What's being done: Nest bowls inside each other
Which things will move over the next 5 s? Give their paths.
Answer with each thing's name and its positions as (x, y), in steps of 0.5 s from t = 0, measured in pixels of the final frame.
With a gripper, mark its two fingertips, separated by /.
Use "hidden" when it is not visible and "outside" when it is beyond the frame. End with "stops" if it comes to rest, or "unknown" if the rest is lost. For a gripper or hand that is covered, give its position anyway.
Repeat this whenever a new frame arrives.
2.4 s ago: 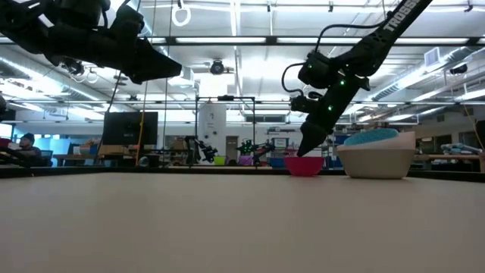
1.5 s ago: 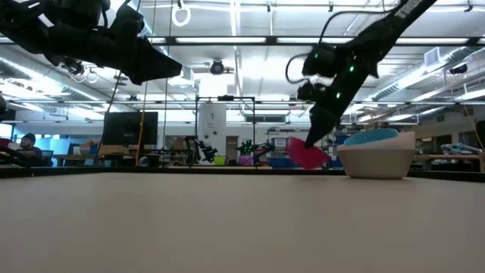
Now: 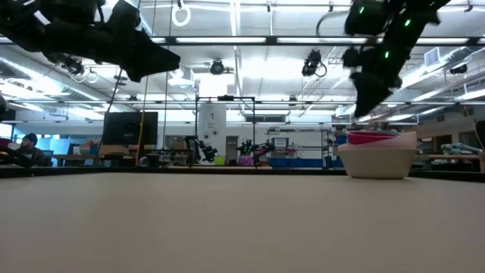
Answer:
robot's left gripper: (180, 67)/(181, 61) (171, 35)/(169, 27) (182, 36)/(181, 27) (138, 24)/(133, 14) (125, 28)/(119, 19) (123, 44)/(117, 36) (115, 47)/(109, 39) (117, 52)/(117, 51) (114, 60)/(114, 60) (106, 36)/(106, 36) (104, 50)/(104, 50)
robot's right gripper: (358, 122)/(364, 120) (329, 31)/(328, 45) (328, 17)/(320, 32) (361, 11)/(349, 27) (370, 30)/(359, 44) (371, 49)/(361, 62) (376, 53)/(366, 65) (371, 66)/(370, 67) (372, 53)/(371, 53) (383, 42)/(383, 42) (389, 51)/(388, 52)

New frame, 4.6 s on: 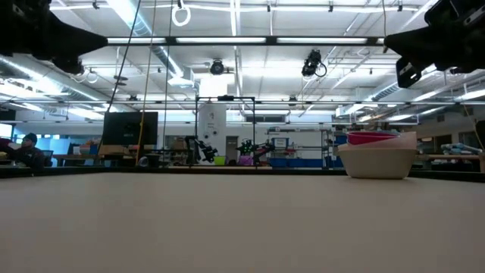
robot's left gripper: (106, 40)/(106, 40) (104, 52)/(104, 52) (104, 63)/(104, 62) (105, 63)/(104, 62) (106, 71)/(105, 70) (106, 67)/(105, 66) (106, 63)/(105, 62) stops
robot's right gripper: (385, 43)/(384, 43) (388, 53)/(387, 54) (384, 69)/(382, 71) (384, 69)/(382, 71) (387, 60)/(385, 62) (389, 48)/(386, 50) (386, 70)/(384, 72) stops

